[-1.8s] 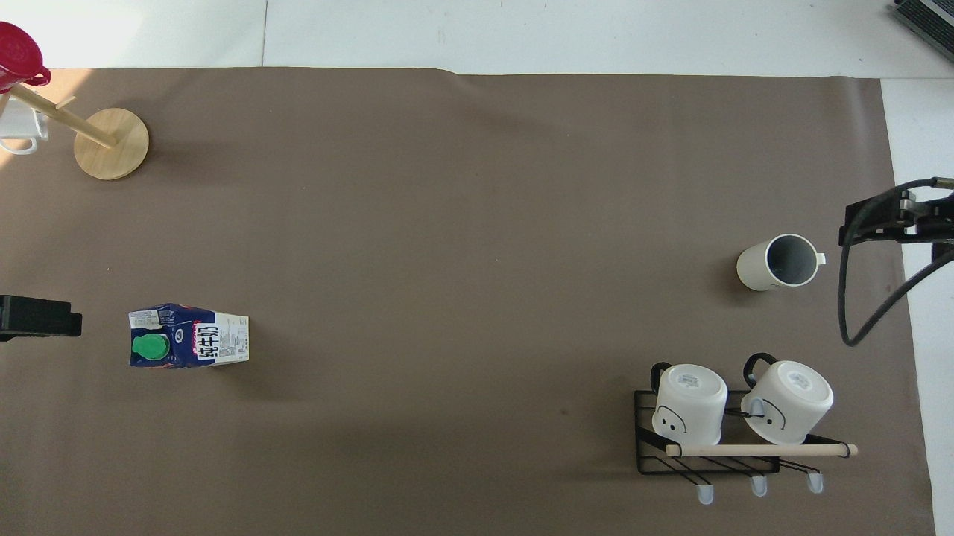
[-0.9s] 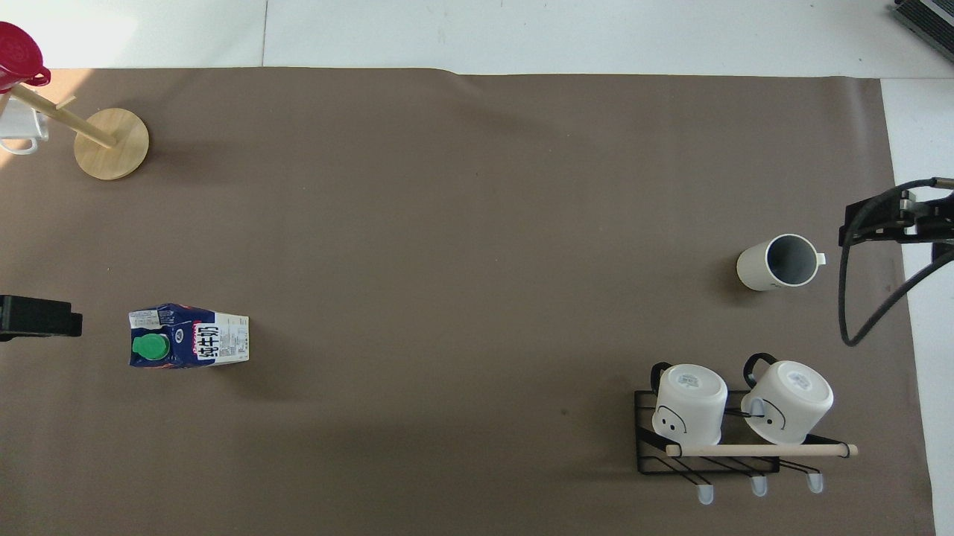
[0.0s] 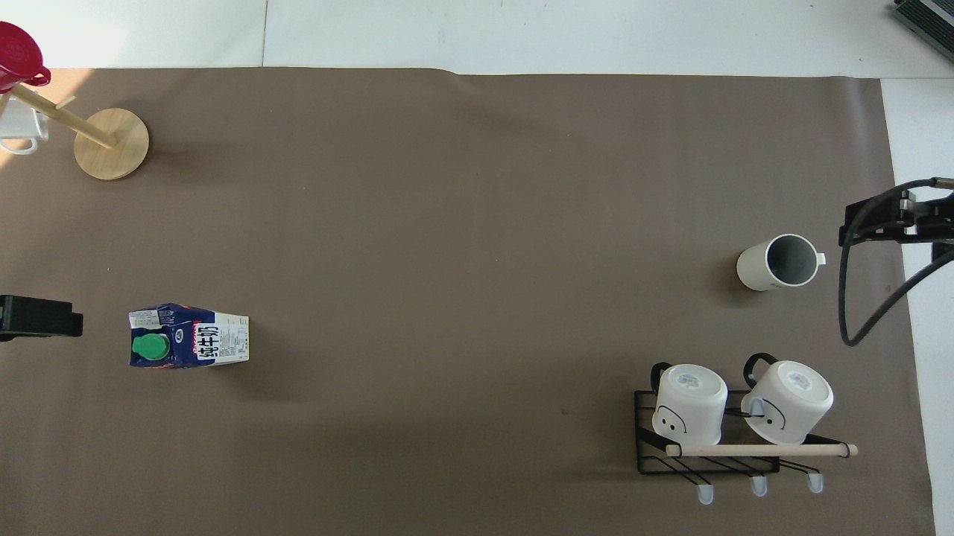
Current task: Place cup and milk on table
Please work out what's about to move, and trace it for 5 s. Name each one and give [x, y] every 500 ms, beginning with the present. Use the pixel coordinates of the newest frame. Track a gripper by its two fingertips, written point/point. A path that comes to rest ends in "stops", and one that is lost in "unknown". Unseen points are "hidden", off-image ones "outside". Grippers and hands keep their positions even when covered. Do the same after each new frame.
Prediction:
robot's left gripper: [72, 324]/outside [72, 324]/outside [72, 324]/outside [72, 324]/outside [72, 324]/outside [72, 324]/outside [72, 324]/outside [74, 325]/outside [93, 329]/[3, 335] [129, 317]/[49, 323] [160, 325]/[86, 330]
robot's right gripper: [936, 251]/[847, 236] [936, 251]/[847, 236] [936, 251]/[847, 236] [936, 251]/[848, 236] [936, 250]/[848, 236] [935, 238]/[847, 227] [898, 233]/[819, 227] [854, 245]/[785, 242] [824, 254]/[762, 252] [810, 252]/[753, 254] [793, 259]/[738, 260]

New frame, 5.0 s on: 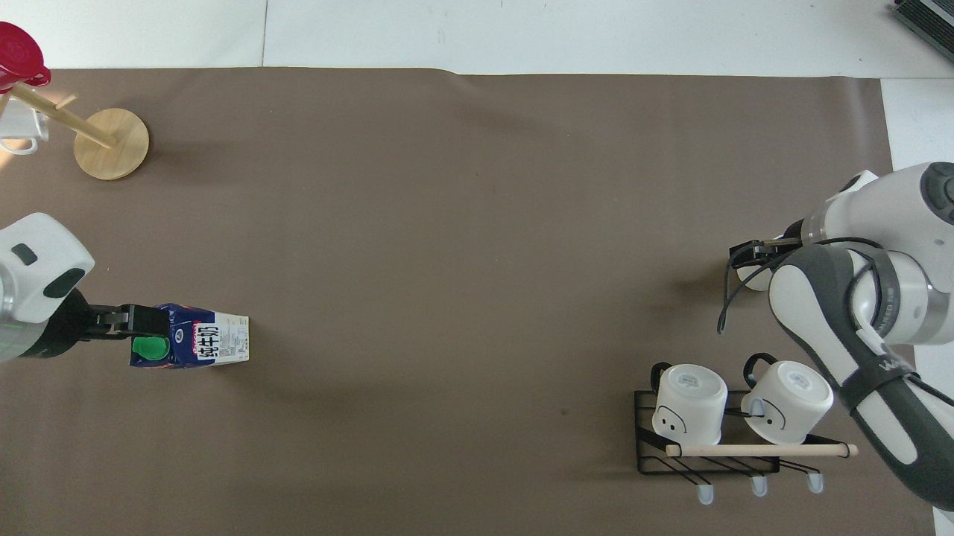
white mug with dark interior: [778, 262] [778, 262] [776, 261] [727, 247] [640, 259] hidden hidden hidden hidden hidden [471, 320]
blue milk carton with green cap: [189, 337] [189, 337] [189, 337] [189, 337] [189, 337] [189, 337] [188, 334] [183, 326] [178, 319] [181, 319] [209, 329]
robot's left gripper: [161, 326]/[87, 330] [168, 323]/[95, 326] [182, 331]/[112, 335] [195, 334]/[128, 337] [199, 334]/[132, 337] [191, 334]/[144, 334] [183, 334]/[152, 334] [174, 323]/[143, 323] [167, 317]/[135, 318] [168, 318]/[136, 319] [199, 326]/[164, 327]
robot's right gripper: [793, 259]/[738, 260] [770, 263]/[743, 264] [756, 263]/[754, 263] [725, 240]/[722, 240] [611, 256]/[609, 256] [525, 279]/[522, 279] [453, 307]/[450, 307] [448, 315]/[446, 315] [453, 319]/[448, 319] [470, 310]/[424, 310] [580, 252]/[515, 240]

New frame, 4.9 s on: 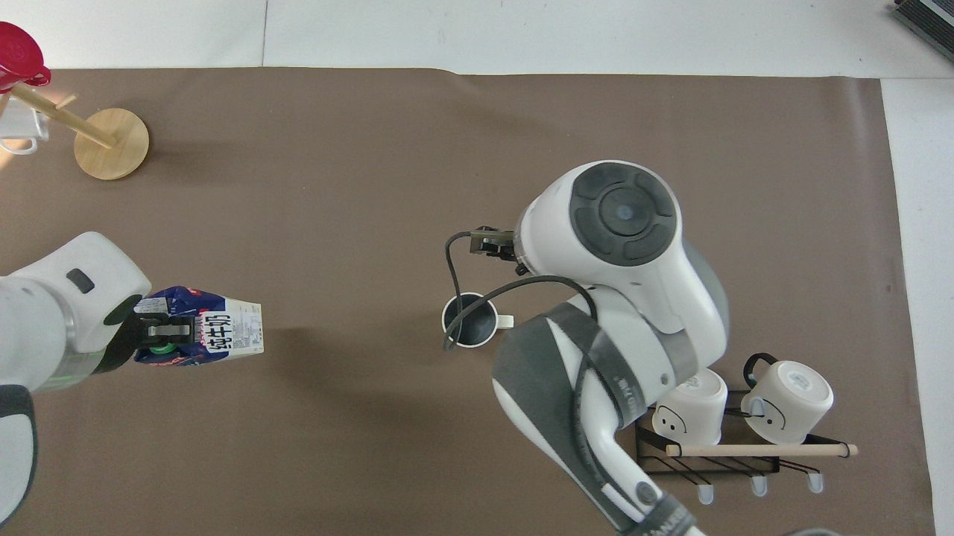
blue milk carton with green cap: [198, 326] [288, 349] [330, 343] [363, 337] [378, 337] stops
robot's left gripper: [188, 324]/[153, 325] [287, 345]/[255, 348] [329, 342]/[298, 345] [364, 329]/[333, 332] [378, 331]/[344, 334] [382, 327]/[344, 332] [392, 325]/[331, 334] [391, 324]/[321, 334] [279, 290]/[197, 307] [114, 307]/[18, 331] [71, 330]/outside
robot's right gripper: [560, 258]/[495, 248] [705, 225]/[636, 209] [819, 244]/[742, 232] [865, 257]/[783, 247] stops

